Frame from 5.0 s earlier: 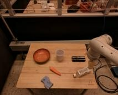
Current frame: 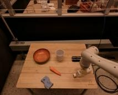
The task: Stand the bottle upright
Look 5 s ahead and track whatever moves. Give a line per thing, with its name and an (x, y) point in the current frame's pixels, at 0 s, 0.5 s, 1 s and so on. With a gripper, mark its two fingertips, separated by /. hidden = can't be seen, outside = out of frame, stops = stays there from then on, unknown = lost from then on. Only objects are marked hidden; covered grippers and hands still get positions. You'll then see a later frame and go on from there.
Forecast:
robot's right gripper: (83, 76)/(80, 64) (82, 76)/(80, 64) (81, 76)/(80, 64) (81, 76)/(80, 64) (80, 76)/(80, 64) (80, 75)/(80, 64) (80, 75)/(79, 64) (79, 75)/(79, 64) (79, 75)/(79, 64) stops

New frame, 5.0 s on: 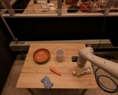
robot's right gripper: (78, 75)/(79, 64) (78, 74)/(79, 64) (78, 74)/(79, 65) (77, 74)/(79, 65) (77, 74)/(79, 65) (77, 74)/(79, 65) (76, 74)/(79, 65) stops

